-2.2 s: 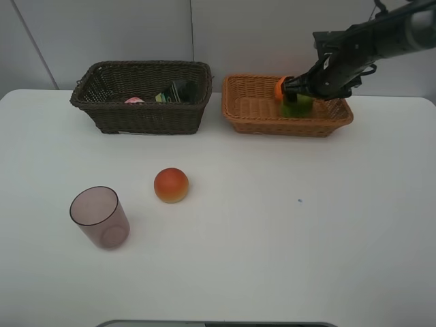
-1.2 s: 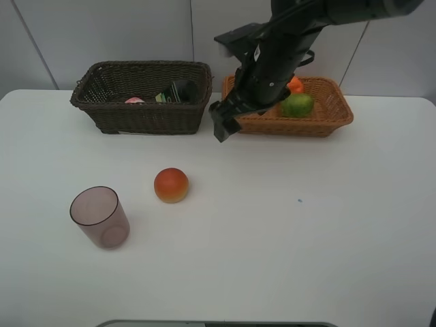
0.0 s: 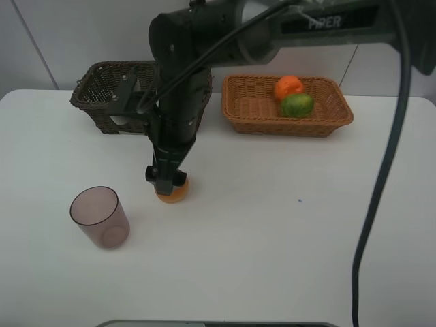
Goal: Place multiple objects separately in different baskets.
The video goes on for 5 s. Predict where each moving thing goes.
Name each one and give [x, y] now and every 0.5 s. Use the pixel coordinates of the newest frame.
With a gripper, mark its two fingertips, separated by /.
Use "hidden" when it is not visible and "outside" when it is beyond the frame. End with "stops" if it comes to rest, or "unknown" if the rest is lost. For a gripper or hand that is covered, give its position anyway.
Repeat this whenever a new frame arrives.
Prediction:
red-orange peach: [171, 185] [171, 185] [171, 185] [172, 184] [172, 184] [173, 183] [175, 168] [213, 127] [251, 97] [266, 86] [260, 102]
right gripper: [165, 195]/[177, 174] [162, 202]/[177, 180] [163, 206]/[178, 183] [163, 204]/[178, 182] [163, 203]/[178, 181] [162, 202]/[178, 180] [162, 186]/[183, 166] [196, 140]/[227, 123] [233, 103]/[268, 94] [250, 87]/[282, 85] [245, 99]/[275, 100]

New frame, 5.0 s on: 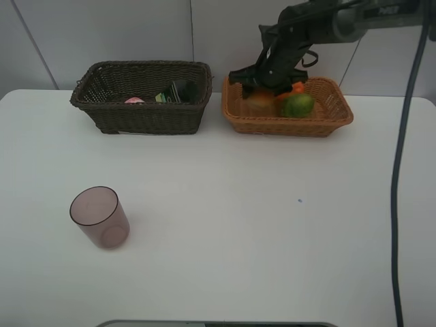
red-orange peach: [260, 102] [259, 104] [255, 107] stops
right gripper: [245, 99]/[275, 100] [242, 100]/[279, 101] [236, 88]/[277, 88] [242, 84]/[286, 82] [303, 87]/[356, 84] [371, 84]/[435, 86] outside outside outside outside outside

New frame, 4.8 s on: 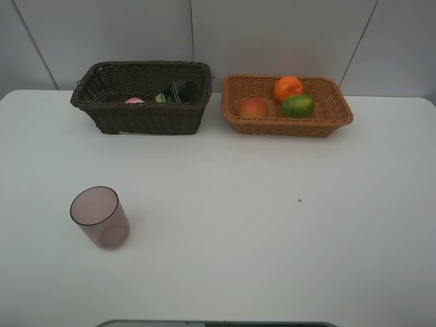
translucent mauve cup: [100, 217] [100, 217] [100, 217] [100, 217] [100, 217] [100, 217] [100, 217] [100, 217] [101, 217] [102, 212] [101, 201]
left gripper: outside outside outside outside [78, 185]/[30, 173] [96, 197]/[50, 186] [99, 206]/[56, 194] [103, 214]/[61, 200] [106, 212]/[71, 200] [107, 211]/[91, 209] [112, 195]/[96, 203]

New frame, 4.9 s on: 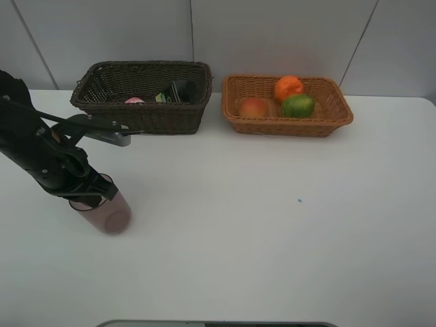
translucent mauve cup: [100, 204] [105, 191] [115, 144] [127, 74] [132, 51] [140, 48] [134, 53] [127, 57] [125, 64] [131, 74] [134, 81]
left gripper: [111, 200]/[95, 206] [117, 182]/[100, 191] [124, 127]/[107, 140] [132, 52]/[115, 68] [139, 28]/[120, 44] [149, 26]/[130, 42] [144, 33]/[124, 48] [137, 38]/[116, 54] [137, 47]/[115, 62] [142, 60]/[121, 73] [145, 67]/[121, 79]

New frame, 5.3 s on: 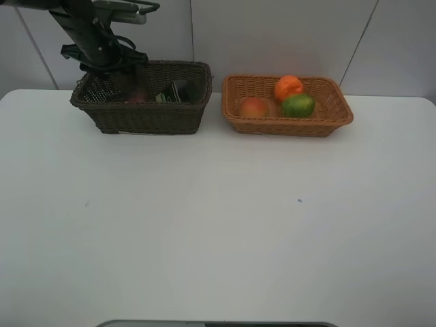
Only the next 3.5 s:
translucent mauve cup: [134, 82] [143, 81] [152, 80] [155, 80] stops
left gripper: [145, 67]/[117, 78] [120, 55]/[81, 59] [95, 43]/[45, 40] [64, 37]/[3, 32] outside outside outside outside

